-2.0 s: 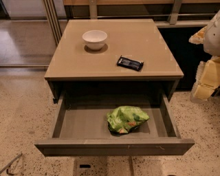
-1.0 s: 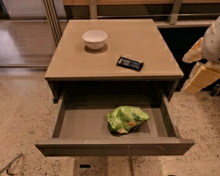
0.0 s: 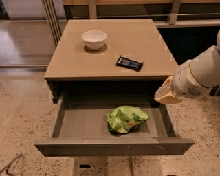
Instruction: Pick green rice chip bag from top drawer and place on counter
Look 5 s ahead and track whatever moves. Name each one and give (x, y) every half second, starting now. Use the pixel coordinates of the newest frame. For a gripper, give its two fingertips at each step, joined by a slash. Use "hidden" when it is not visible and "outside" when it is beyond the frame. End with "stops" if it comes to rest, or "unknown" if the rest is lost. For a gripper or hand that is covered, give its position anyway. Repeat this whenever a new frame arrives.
robot gripper: (156, 95)/(155, 99) (157, 98)/(156, 101) (156, 105)/(156, 108) (153, 108)/(153, 112) (151, 109)/(151, 117) (150, 104)/(149, 125) (149, 104)/(147, 129) (145, 107)/(144, 126) (141, 110)/(140, 124) (141, 111)/(140, 122) (140, 112)/(140, 119)

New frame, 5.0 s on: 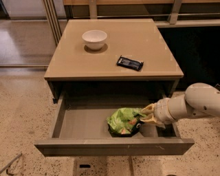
green rice chip bag: (126, 121) (124, 120) (119, 110) (117, 97) (116, 84) (114, 67) (112, 42) (112, 29) (121, 25) (132, 26) (140, 27)
robot gripper: (140, 112)/(140, 119) (137, 107)/(136, 114) (132, 96)/(131, 102) (131, 81)/(130, 88) (130, 66)/(129, 74) (129, 46)/(127, 55) (126, 19)/(126, 30) (127, 5)/(127, 14) (135, 1)/(135, 10) (146, 4)/(145, 12) (153, 8)/(153, 16)

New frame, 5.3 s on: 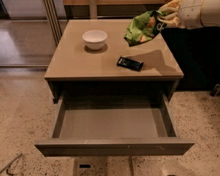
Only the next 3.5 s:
green rice chip bag: (145, 28) (142, 32) (139, 36) (138, 37) (137, 39) (137, 40) (138, 44) (138, 46)
robot gripper: (158, 11)/(157, 18) (154, 16)/(153, 23) (149, 21)/(148, 27) (149, 22)/(148, 29) (148, 24)/(147, 31) (148, 25)/(147, 32) (152, 14)/(147, 42) (157, 3)/(148, 52)

